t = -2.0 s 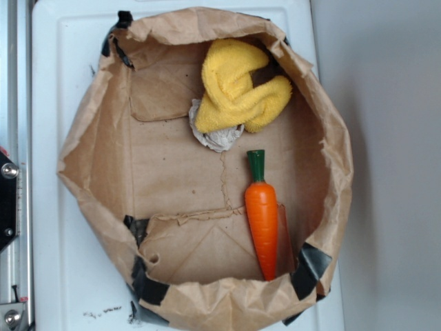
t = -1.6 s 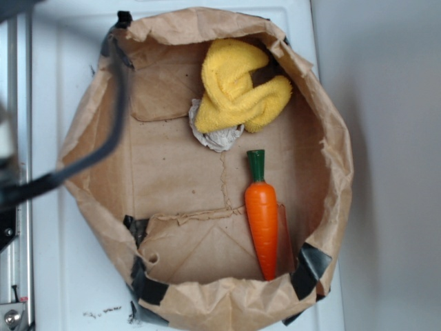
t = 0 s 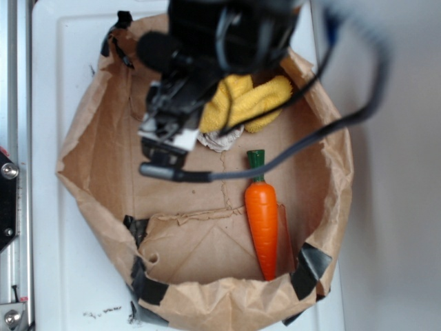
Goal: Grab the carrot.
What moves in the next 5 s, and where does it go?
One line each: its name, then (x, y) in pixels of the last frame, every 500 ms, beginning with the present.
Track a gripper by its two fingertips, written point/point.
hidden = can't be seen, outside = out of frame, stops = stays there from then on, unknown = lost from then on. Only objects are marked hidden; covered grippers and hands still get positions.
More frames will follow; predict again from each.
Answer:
orange toy carrot: (262, 212) (262, 212) (262, 212) (262, 212) (262, 212) (262, 212) (268, 216) (285, 220) (302, 220) stops
black robot gripper: (198, 109)/(224, 59) (177, 146)/(220, 99) (177, 154)/(225, 110) (199, 159)/(243, 118) (209, 190)/(254, 152) (213, 205)/(258, 166) (214, 220)/(258, 181) (220, 231)/(265, 193) (242, 218)/(286, 179) (235, 183)/(276, 142) (227, 148)/(267, 105)

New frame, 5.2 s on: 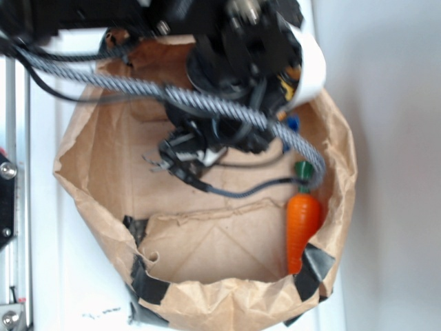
orange toy carrot: (302, 220) (302, 220) (302, 220) (303, 220) (305, 220) hidden (258, 214) (261, 211) stops
yellow cloth: (245, 90) (247, 98) (249, 104) (250, 108) (249, 114) (245, 123) (241, 118) (244, 113) stops
black robot gripper: (224, 134)/(263, 90) (212, 170)/(254, 126) (219, 205)/(262, 162) (250, 230)/(293, 191) (276, 239)/(316, 200) (303, 254)/(341, 216) (302, 248)/(341, 210) (269, 216)/(309, 174) (246, 185)/(285, 139) (243, 188)/(278, 140) (207, 227)/(240, 179)

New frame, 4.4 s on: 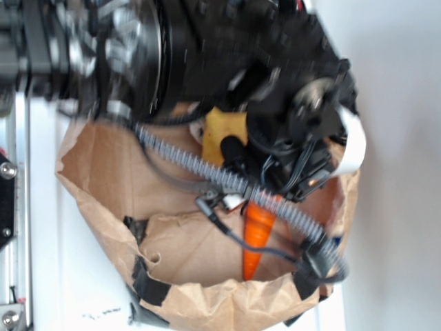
black robot gripper: (253, 181)/(287, 131) (211, 218)/(246, 174) (203, 242)/(228, 187) (208, 242)/(226, 183) (216, 210)/(221, 148) (222, 180)/(215, 116) (220, 183)/(209, 124) (240, 197)/(220, 143) (265, 217)/(237, 169) (280, 236)/(252, 192) (295, 250)/(271, 217)

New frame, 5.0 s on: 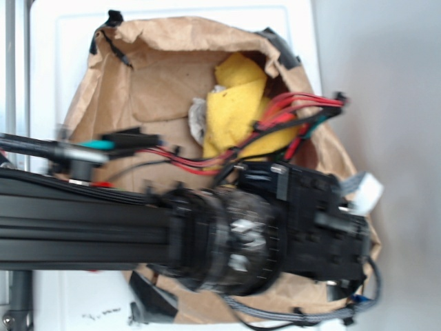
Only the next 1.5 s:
orange toy carrot: hidden hidden (295, 208) (260, 154)
black robot gripper: (295, 250)/(271, 217) (297, 239)/(276, 212) (298, 228)/(277, 202) (264, 172)/(249, 142)

